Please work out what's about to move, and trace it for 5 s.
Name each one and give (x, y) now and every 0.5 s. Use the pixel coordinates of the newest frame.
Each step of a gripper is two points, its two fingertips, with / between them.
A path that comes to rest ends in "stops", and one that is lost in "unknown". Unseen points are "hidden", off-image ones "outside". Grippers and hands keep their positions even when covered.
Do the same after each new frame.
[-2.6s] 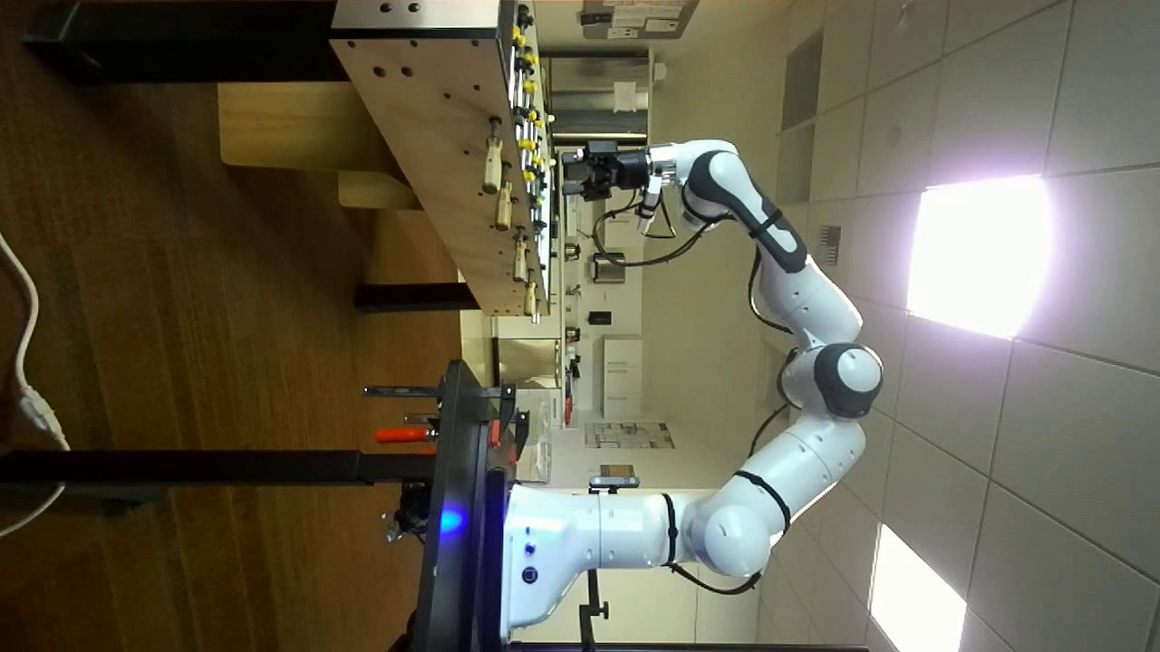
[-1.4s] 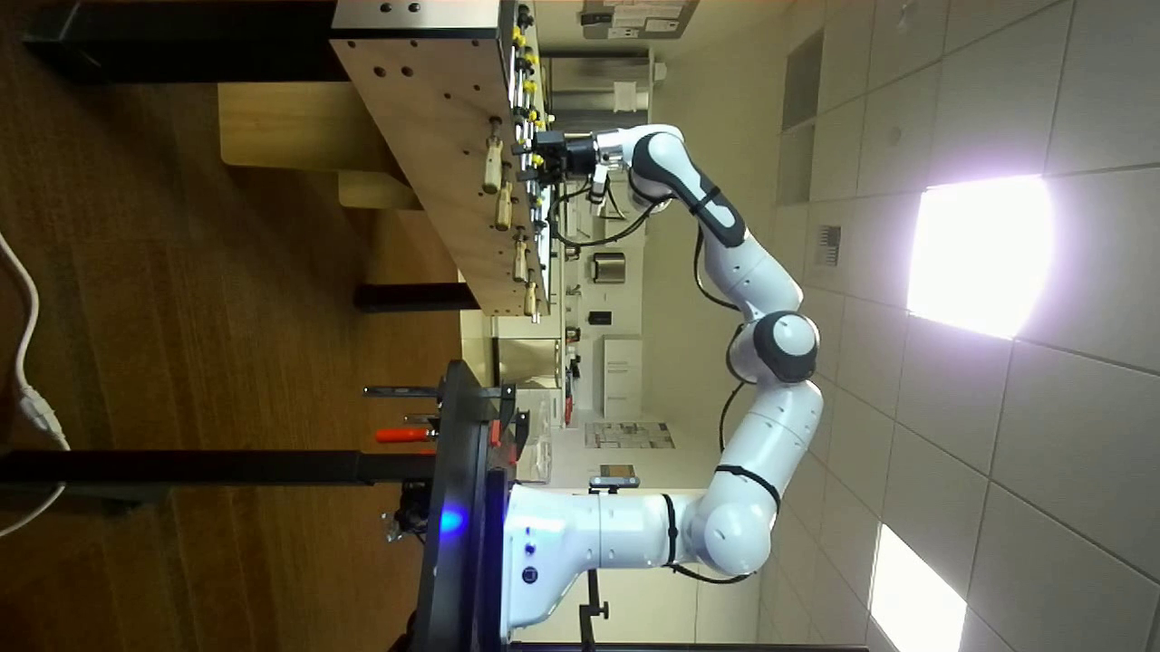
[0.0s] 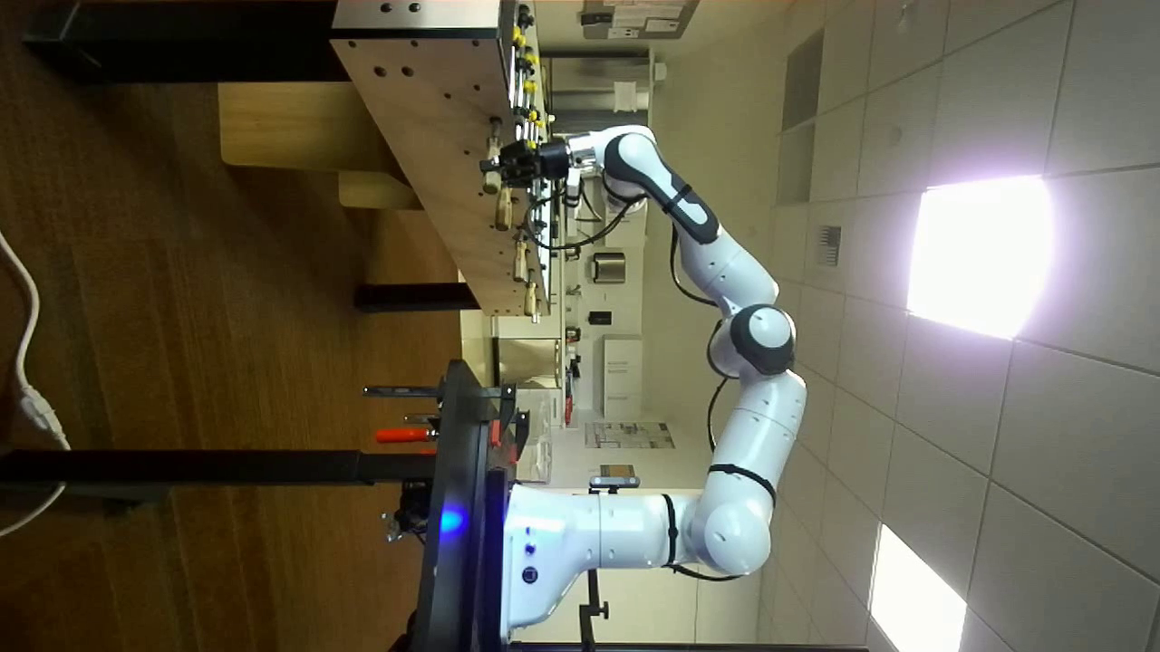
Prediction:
wooden foosball rod handle: (493, 167) (493, 167) (491, 175) (491, 194) (489, 227) (488, 243) stops
gripper: (484, 177)/(481, 167) (484, 177)/(481, 167) (483, 185)/(481, 174) (482, 206)/(479, 196) (480, 240)/(477, 232) (486, 260)/(484, 251) (511, 274)/(510, 267) (583, 276)/(584, 264) (644, 276)/(649, 262) (655, 246)/(663, 227) (649, 214)/(655, 190)

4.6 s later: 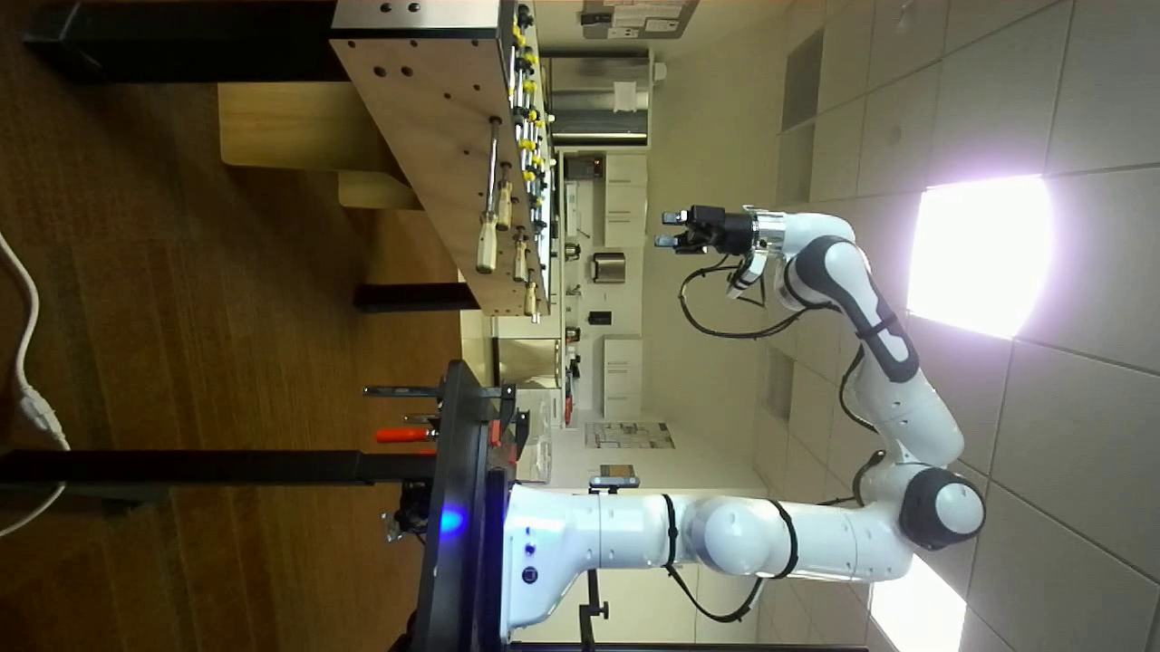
gripper: (655, 237)/(663, 217) (646, 210)/(652, 187) (626, 215)/(631, 195) (602, 220)/(605, 207) (584, 218)/(587, 204) (565, 213)/(567, 199) (542, 211)/(542, 198) (528, 205)/(525, 190) (518, 209)/(513, 193) (506, 212)/(500, 196) (495, 210)/(492, 202)

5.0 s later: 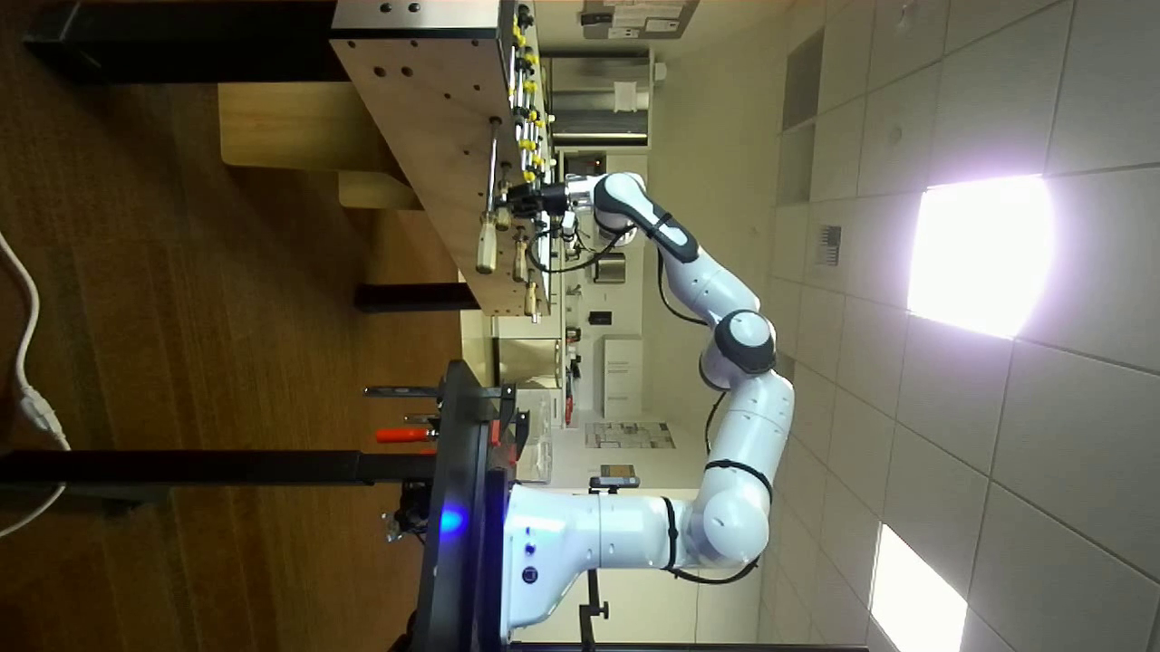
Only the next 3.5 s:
wooden foosball rod handle: (504, 206) (504, 206) (502, 216) (502, 235) (500, 255) (499, 280) (498, 301) (497, 320)
gripper: (495, 210)/(492, 202) (494, 210)/(491, 202) (494, 217)/(491, 209) (493, 237)/(490, 228) (492, 257)/(489, 250) (491, 281)/(487, 273) (490, 304)/(486, 297) (489, 322)/(485, 315)

